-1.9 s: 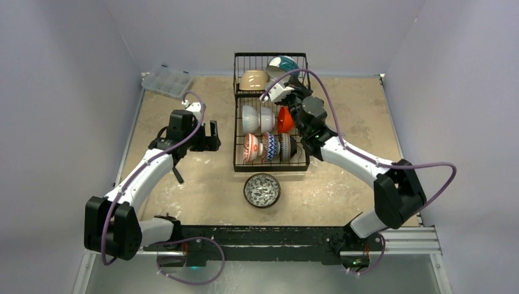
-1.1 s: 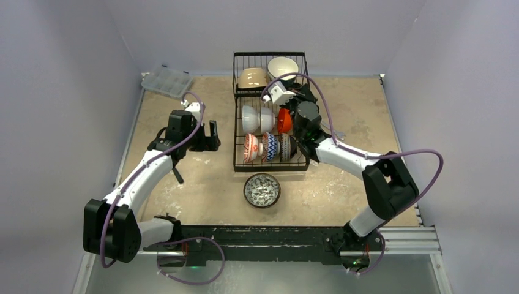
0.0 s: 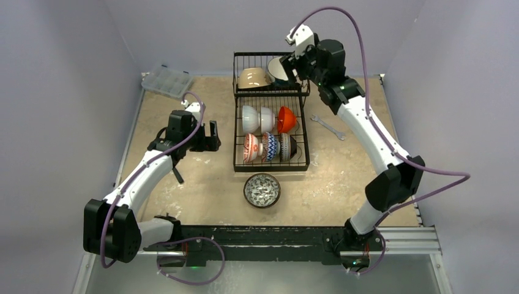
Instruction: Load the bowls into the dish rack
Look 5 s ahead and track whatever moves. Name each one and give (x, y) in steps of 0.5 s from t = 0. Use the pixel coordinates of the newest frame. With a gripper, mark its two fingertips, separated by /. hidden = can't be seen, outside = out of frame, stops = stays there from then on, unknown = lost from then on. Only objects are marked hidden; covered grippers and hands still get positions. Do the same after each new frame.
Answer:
teal and white bowl: (281, 70) (281, 71) (282, 70) (286, 69) (290, 68) (284, 74) (274, 88) (266, 98) (263, 100) (261, 99) (263, 91)
robot's left gripper: (199, 142)/(220, 143) (199, 142)/(220, 143) (199, 142)/(220, 143) (201, 133)/(222, 133) (206, 95)/(225, 90) (225, 92)/(240, 84) (249, 109)/(260, 99) (262, 118)/(272, 104) (268, 115)/(274, 106) (263, 120)/(270, 113) (261, 103)/(270, 97)
robot's right gripper: (284, 67)/(302, 53) (272, 80)/(280, 73) (273, 81)/(275, 79) (276, 78)/(276, 78) (281, 74)/(281, 74) (277, 82)/(277, 81) (262, 110)/(262, 109) (259, 114)/(260, 114) (258, 118)/(258, 118) (255, 116)/(263, 99) (280, 90)/(293, 77)

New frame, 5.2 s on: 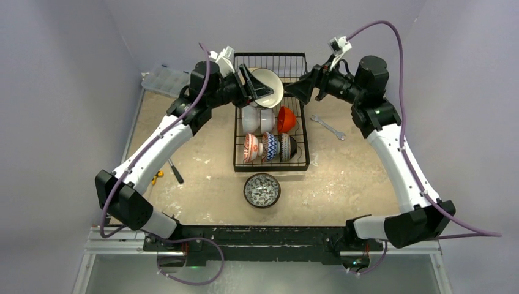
teal and white bowl: (264, 88) (267, 89) (271, 90) (274, 93) (274, 93) (279, 83) (284, 66) (289, 63) (297, 72) (295, 74) (286, 70)
robot's left gripper: (263, 96)/(272, 90) (268, 92)/(277, 87) (268, 98)/(277, 92) (267, 100)/(280, 91) (269, 102)/(278, 96) (273, 91)/(283, 85) (277, 73)/(288, 67) (276, 60)/(289, 60) (292, 63)/(293, 64) (283, 56)/(284, 57) (274, 52)/(275, 53)
robot's right gripper: (286, 86)/(299, 77) (279, 84)/(287, 81) (277, 82)/(278, 82) (281, 85)/(281, 85) (282, 86)/(283, 85) (288, 71)/(296, 69) (298, 59)/(310, 57) (301, 61)/(314, 59) (307, 58)/(321, 56) (303, 68)/(317, 65) (302, 79)/(313, 78)

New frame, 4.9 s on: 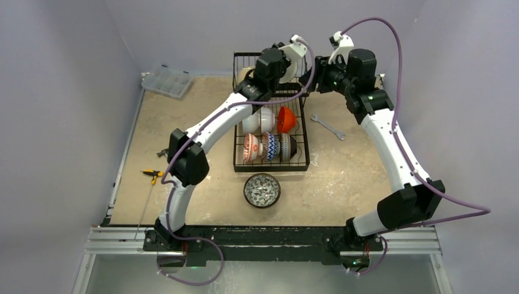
teal and white bowl: (286, 70) (286, 72) (286, 75) (285, 78) (285, 81) (285, 81) (285, 81) (285, 81) (285, 81) (283, 78) (277, 76)
black wire dish rack: (271, 112) (269, 116) (267, 119) (267, 119) (267, 119) (267, 119) (267, 119) (266, 119) (265, 119) (260, 114) (252, 111)
tan bowl: (252, 78) (250, 81) (247, 84) (250, 83) (253, 82) hidden (254, 82) (254, 82) (253, 81) (251, 75) (246, 70)
large white bowl: (251, 119) hidden hidden hidden (246, 127) (246, 127) (246, 127) (245, 126) (244, 126) (239, 119) (233, 111)
small white bowl: (268, 119) (265, 124) (264, 128) (264, 128) (264, 128) (264, 128) (264, 128) (263, 127) (262, 127) (258, 121) (250, 117)
orange bowl: (286, 119) (285, 124) (283, 128) (283, 128) (283, 128) (283, 128) (283, 128) (282, 128) (282, 128) (277, 125) (269, 122)
red and white patterned bowl: (252, 147) (250, 152) (247, 156) (247, 156) (247, 156) (247, 156) (247, 156) (247, 156) (246, 155) (237, 147) (225, 138)
blue zigzag bowl: (271, 146) (269, 151) (267, 155) (267, 155) (267, 155) (267, 155) (267, 155) (266, 155) (265, 154) (255, 149) (241, 142)
dark bowl with patterned rim: (288, 147) (285, 152) (283, 156) (283, 156) (283, 156) (283, 156) (283, 156) (282, 156) (281, 156) (272, 152) (257, 148)
robot's left gripper: (273, 51)/(274, 52) (277, 56)/(278, 57) (281, 63)/(282, 65) (280, 66)/(284, 73) (271, 60)/(290, 74) (228, 86)/(251, 87) (216, 148)/(237, 145) (222, 165)/(235, 163) (228, 163)/(231, 163) (221, 152)/(222, 152) (205, 130)/(216, 130)
robot's right gripper: (301, 78)/(313, 77) (312, 82)/(321, 82) (309, 82)/(318, 82) (306, 82)/(315, 82) (298, 69)/(307, 66) (277, 83)/(286, 78) (294, 82)/(310, 77) (312, 122)/(323, 123) (298, 152)/(305, 154) (286, 157)/(290, 157) (267, 158)/(274, 158)

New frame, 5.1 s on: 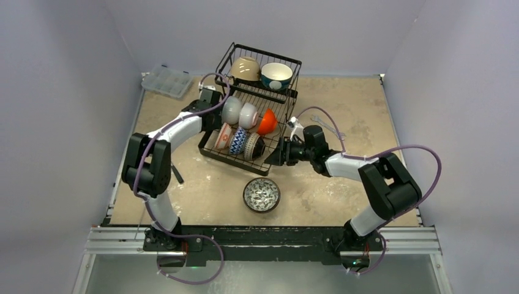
teal and white bowl: (277, 76) (277, 76) (277, 76) (285, 78) (300, 83) (299, 96) (298, 109) stops
black wire dish rack: (251, 110) (251, 110) (251, 110) (258, 110) (271, 110) (272, 115) (273, 120) stops
tan bowl: (245, 69) (245, 69) (245, 69) (255, 69) (272, 68) (280, 76) (288, 85) stops
large white bowl: (232, 110) (232, 110) (232, 110) (238, 109) (250, 105) (257, 106) (264, 108) stops
small white bowl: (249, 116) (249, 116) (249, 116) (254, 116) (263, 115) (265, 118) (267, 122) stops
orange bowl: (268, 122) (268, 122) (268, 122) (271, 123) (279, 127) (274, 134) (269, 142) stops
red and white patterned bowl: (223, 136) (223, 136) (224, 136) (227, 132) (233, 126) (233, 121) (234, 116) stops
blue zigzag bowl: (238, 141) (238, 141) (238, 141) (240, 139) (243, 135) (240, 132) (236, 129) stops
dark bowl with patterned rim: (255, 147) (255, 147) (255, 147) (255, 146) (256, 145) (247, 145) (237, 144) stops
silver wrench: (328, 128) hidden hidden hidden hidden hidden (346, 149) (346, 149) hidden (346, 149) (346, 149)
robot's left gripper: (201, 126)/(215, 125) (193, 132)/(213, 126) (211, 158)/(226, 150) (226, 162)/(233, 156) (226, 151)/(233, 147) (221, 132)/(226, 130) (216, 128)/(219, 127) (203, 121)/(216, 116) (202, 112)/(220, 106) (213, 127)/(230, 120) (221, 131)/(239, 125)
robot's right gripper: (265, 160)/(272, 160) (280, 126)/(291, 124) (280, 106)/(289, 102) (286, 104)/(287, 103) (299, 115)/(299, 114) (294, 136)/(295, 135) (282, 146)/(284, 144) (278, 157)/(287, 147) (284, 156)/(293, 141) (283, 98)/(297, 92) (286, 109)/(297, 105)

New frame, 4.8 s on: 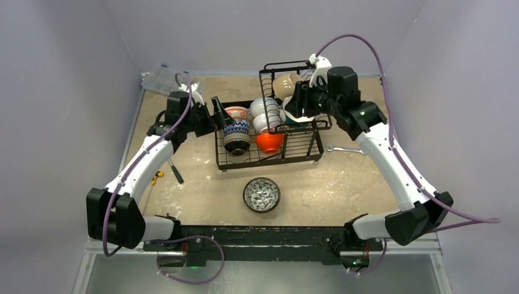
robot's left gripper: (217, 128)/(235, 122) (224, 131)/(242, 125) (223, 127)/(241, 122) (228, 106)/(245, 107) (236, 82)/(251, 98) (259, 84)/(266, 114) (286, 93)/(282, 120) (292, 98)/(286, 116) (289, 99)/(282, 116) (287, 98)/(284, 118) (284, 100)/(292, 119)
robot's right gripper: (286, 107)/(297, 103) (282, 112)/(291, 109) (281, 112)/(281, 112) (280, 107)/(280, 107) (290, 100)/(290, 99) (286, 107)/(287, 107) (283, 109)/(284, 108) (283, 109)/(283, 109) (284, 107)/(290, 101) (291, 92)/(304, 82) (295, 88)/(311, 79)

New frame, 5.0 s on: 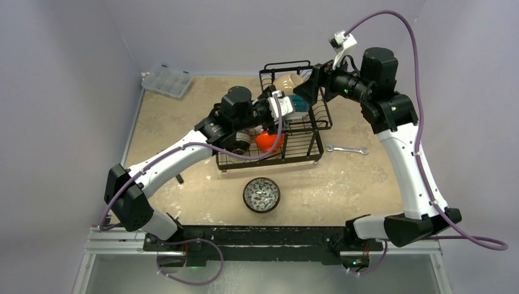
teal and white bowl: (294, 106) (292, 104) (291, 105) (289, 106) (286, 106) (286, 106) (287, 107) stops
robot's left gripper: (284, 99)/(291, 119) (282, 102)/(296, 113) (282, 108)/(297, 108) (281, 109)/(296, 105) (280, 109)/(294, 105) (274, 107)/(293, 101) (275, 111)/(290, 105) (261, 114)/(280, 109) (238, 113)/(261, 109) (235, 123)/(257, 119) (235, 127)/(257, 123)
robot's right gripper: (295, 88)/(311, 79) (296, 91)/(313, 83) (296, 94)/(313, 85) (293, 104)/(309, 97) (288, 112)/(301, 107) (285, 114)/(299, 107) (285, 114)/(298, 106) (288, 109)/(302, 99) (285, 88)/(301, 84) (285, 79)/(302, 76) (276, 76)/(290, 73)

